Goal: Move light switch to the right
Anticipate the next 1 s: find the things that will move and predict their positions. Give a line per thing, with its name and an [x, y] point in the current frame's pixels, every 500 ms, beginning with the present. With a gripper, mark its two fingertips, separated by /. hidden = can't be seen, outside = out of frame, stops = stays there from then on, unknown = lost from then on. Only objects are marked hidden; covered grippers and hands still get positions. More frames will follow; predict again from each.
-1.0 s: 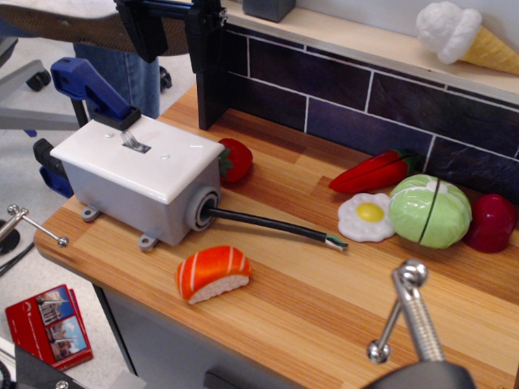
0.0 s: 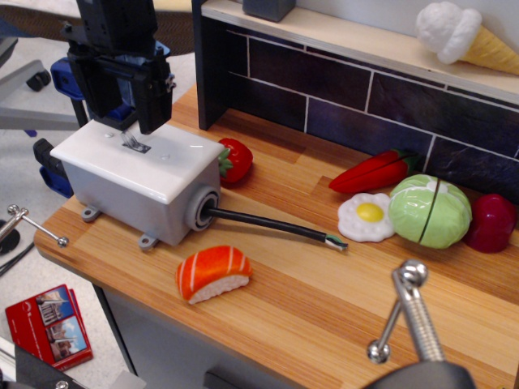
black robot gripper: [101, 114]/[148, 132] [91, 135]/[138, 153] [91, 146]/[138, 165]

